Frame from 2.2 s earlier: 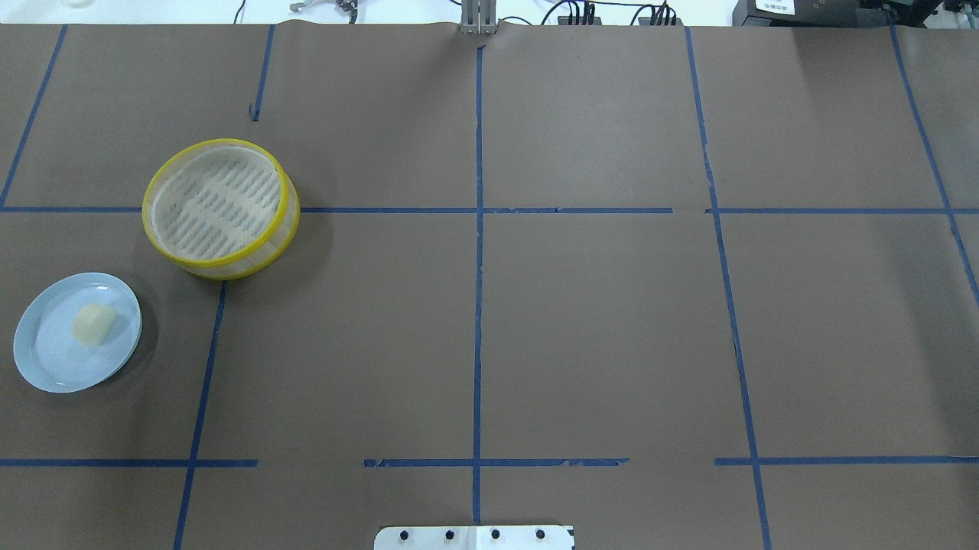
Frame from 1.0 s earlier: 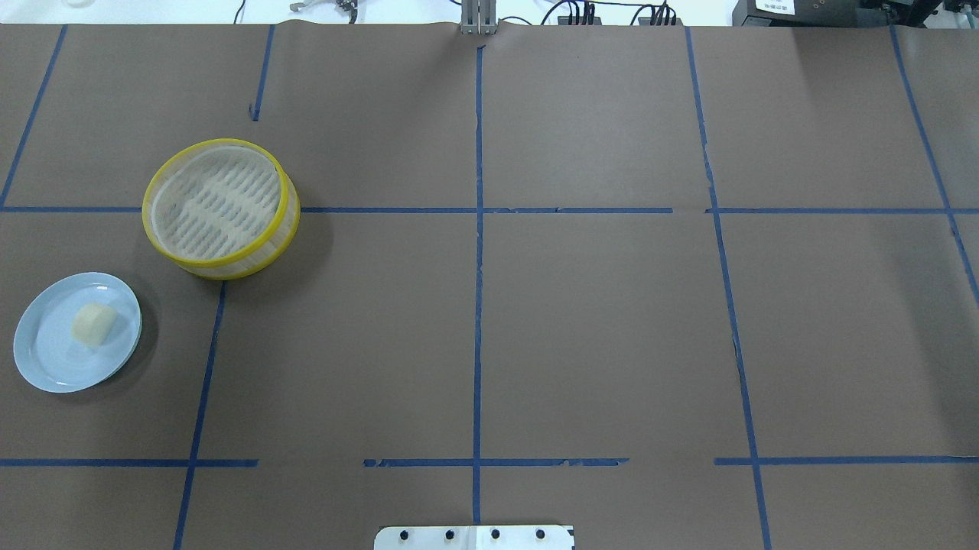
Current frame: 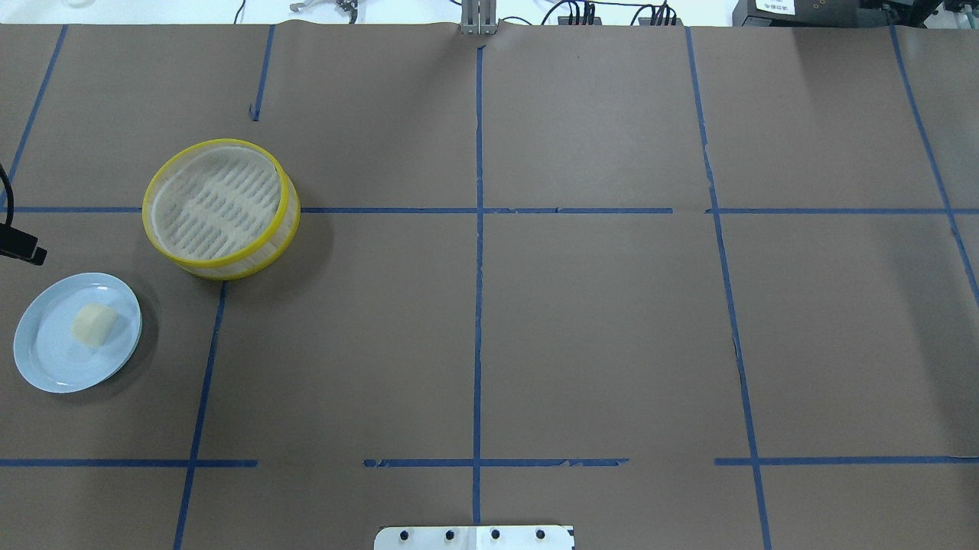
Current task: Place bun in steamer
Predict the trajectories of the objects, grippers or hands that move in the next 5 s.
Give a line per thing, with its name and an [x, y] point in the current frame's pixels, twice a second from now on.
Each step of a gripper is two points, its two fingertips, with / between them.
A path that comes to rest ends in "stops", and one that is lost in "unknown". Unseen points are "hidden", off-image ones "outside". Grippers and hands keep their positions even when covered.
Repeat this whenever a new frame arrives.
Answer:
white bun: [93, 324] [93, 324] [93, 324] [93, 324] [93, 324] [93, 324] [97, 324] [101, 324] [102, 323] [100, 313] [79, 278]
robot's left gripper: outside/[41, 260] [22, 274]/[84, 284] [38, 294]/[97, 304] [49, 317]/[104, 326] [58, 326]/[114, 335] [71, 328]/[118, 336] [88, 330]/[113, 334] [93, 330]/[111, 333] [97, 328]/[110, 330] [98, 319]/[110, 322] [64, 284]/[78, 287]

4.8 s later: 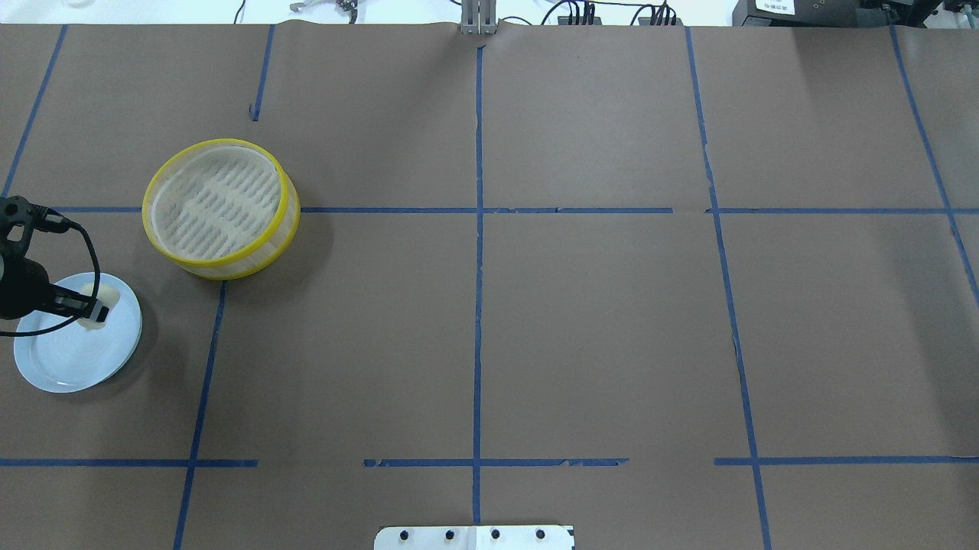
white bun: [98, 307] [58, 246] [58, 195] [160, 174] [205, 194] [217, 204] stops
robot's left gripper: [86, 306]/[98, 309] [51, 255]/[65, 259] [62, 181]/[78, 185] [152, 175]/[165, 179] [202, 202]/[215, 205] [208, 208]/[220, 211] [200, 205]/[230, 212] [181, 188]/[233, 201] [99, 147]/[156, 163] outside outside

